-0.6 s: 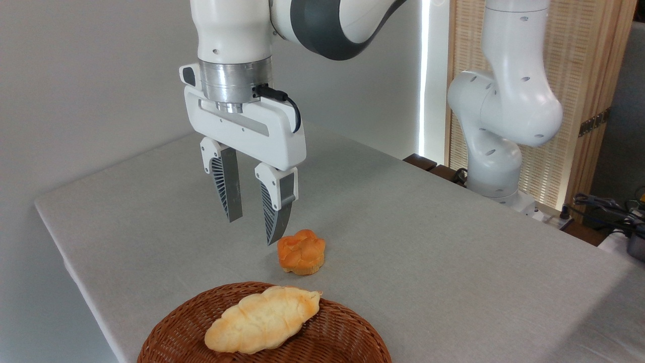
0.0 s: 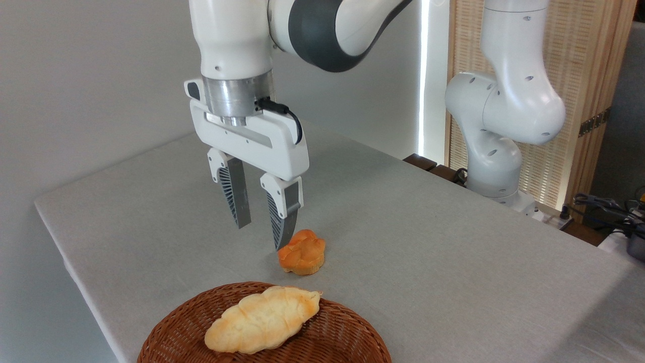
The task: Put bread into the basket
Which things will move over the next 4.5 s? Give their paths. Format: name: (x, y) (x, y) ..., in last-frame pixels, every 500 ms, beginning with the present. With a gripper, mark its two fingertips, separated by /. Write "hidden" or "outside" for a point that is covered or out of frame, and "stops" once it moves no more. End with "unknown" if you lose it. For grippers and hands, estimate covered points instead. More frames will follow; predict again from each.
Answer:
small orange muffin: (301, 252) (301, 252) (301, 252) (304, 254) (304, 254) (297, 252) (266, 252) (218, 264) (215, 271) (244, 347)
robot gripper: (243, 227)/(280, 250) (262, 235)/(297, 255) (281, 243)/(314, 260) (294, 251)/(324, 266) (297, 252)/(321, 264) (291, 248)/(307, 257) (259, 248)/(278, 257) (210, 259)/(234, 273) (203, 264)/(237, 284) (209, 257)/(250, 284)

